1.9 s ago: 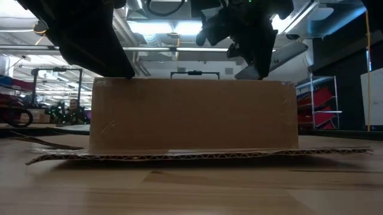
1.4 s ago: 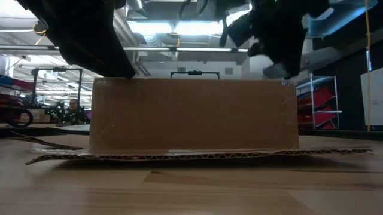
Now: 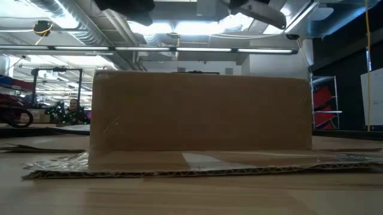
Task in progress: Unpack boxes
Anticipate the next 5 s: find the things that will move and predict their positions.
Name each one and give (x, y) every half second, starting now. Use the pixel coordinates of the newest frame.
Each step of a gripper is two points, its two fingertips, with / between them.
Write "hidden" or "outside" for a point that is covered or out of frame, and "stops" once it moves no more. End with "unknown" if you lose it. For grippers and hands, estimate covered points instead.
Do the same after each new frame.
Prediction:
gray utility knife: (256, 10) (240, 4) hidden hidden hidden (212, 1) (207, 2) (209, 4) (210, 5) (212, 8) (214, 8)
left gripper: (148, 24)/(153, 8) (169, 34)/(175, 29) (183, 14)/(190, 11) (192, 4)/(199, 2) (194, 9)/(199, 6) (195, 14)/(200, 10) (194, 12)/(203, 7) (200, 10)/(211, 7) (195, 9)/(205, 3) (190, 10)/(199, 2) (187, 12)/(196, 3)
right gripper: (232, 8)/(234, 14) (226, 1)/(232, 4) (224, 0)/(232, 3) (220, 0)/(228, 3) (212, 1)/(218, 5) (203, 2)/(208, 6) (193, 2)/(197, 8) (184, 2)/(189, 10) (179, 4)/(184, 13) (182, 11)/(186, 20) (189, 10)/(193, 19)

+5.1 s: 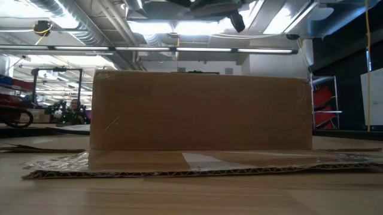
gray utility knife: (214, 8) (218, 10) (223, 12) (224, 12) (223, 11) (221, 10) (220, 10) (219, 10) (219, 10) (222, 16) (248, 40)
right gripper: (190, 9)/(194, 18) (194, 12)/(198, 21) (197, 14)/(202, 24) (198, 15)/(203, 24) (197, 13)/(202, 23) (196, 11)/(200, 21) (196, 10)/(200, 21) (195, 10)/(199, 20) (195, 10)/(199, 21) (199, 18)/(204, 28) (224, 45)/(230, 52)

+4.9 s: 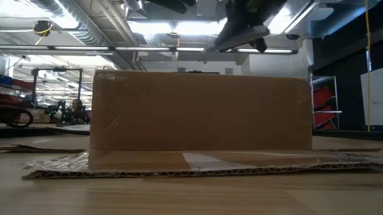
gray utility knife: (238, 39) (287, 43) (304, 36) (306, 30) (311, 45) (324, 47) (320, 46) (311, 54) (302, 63) (303, 69) (301, 73)
left gripper: (185, 13)/(194, 5) (185, 13)/(194, 5) (198, 14)/(204, 8) (210, 21)/(213, 18) (220, 51)/(222, 41) (234, 66)/(238, 55) (237, 75)/(243, 70) (238, 81)/(244, 79) stops
right gripper: (215, 44)/(221, 51) (262, 48)/(267, 57) (277, 40)/(280, 50) (277, 34)/(279, 45) (281, 54)/(285, 62) (289, 55)/(293, 65) (285, 52)/(289, 63) (277, 63)/(283, 73) (271, 72)/(276, 81) (270, 77)/(277, 85) (269, 80)/(276, 87)

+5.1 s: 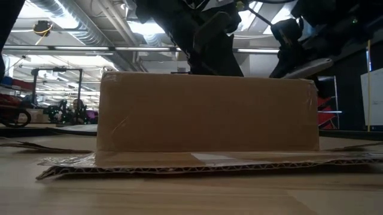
gray utility knife: (300, 73) (303, 75) (303, 75) (305, 74) (317, 71) (330, 69) (342, 68) (346, 68) (350, 68) stops
right gripper: (269, 80)/(276, 87) (272, 80)/(279, 87) (272, 80)/(279, 87) (273, 80)/(281, 87) (279, 79)/(287, 87) (288, 78)/(296, 87) (296, 77)/(305, 87) (302, 77)/(310, 87) (308, 76)/(316, 87) (324, 77)/(327, 89) (318, 76)/(323, 88)

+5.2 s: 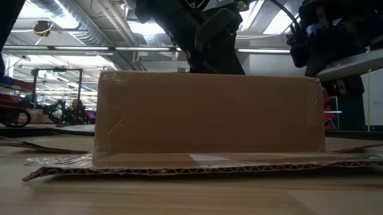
right gripper: (307, 75)/(315, 87) (301, 75)/(309, 87) (302, 76)/(309, 87) (304, 76)/(311, 88) (302, 77)/(311, 89) (303, 78)/(312, 90) (301, 79)/(310, 90) (300, 79)/(309, 91) (302, 79)/(311, 91) (305, 79)/(314, 91) (309, 79)/(318, 91)

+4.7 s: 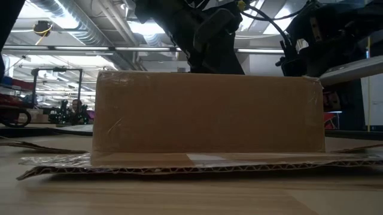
gray utility knife: (349, 72) (351, 72) (347, 70) (344, 63) (331, 48) (311, 48) (288, 32) (263, 6) (241, 4) (223, 5) (222, 4)
left gripper: (241, 81)/(247, 79) (241, 81)/(247, 79) (241, 82)/(247, 80) (241, 82)/(247, 80) (240, 74)/(246, 71) (230, 41)/(235, 38) (224, 20)/(229, 16) (225, 16)/(230, 11) (227, 13)/(230, 8) (225, 14)/(228, 9) (223, 10)/(226, 5)
right gripper: (306, 79)/(315, 91) (311, 79)/(319, 91) (323, 73)/(323, 88) (336, 63)/(327, 81) (309, 46)/(306, 66) (282, 43)/(282, 59) (262, 27)/(265, 38) (249, 3)/(257, 11) (232, 2)/(238, 9) (214, 3)/(221, 10) (214, 2)/(221, 9)

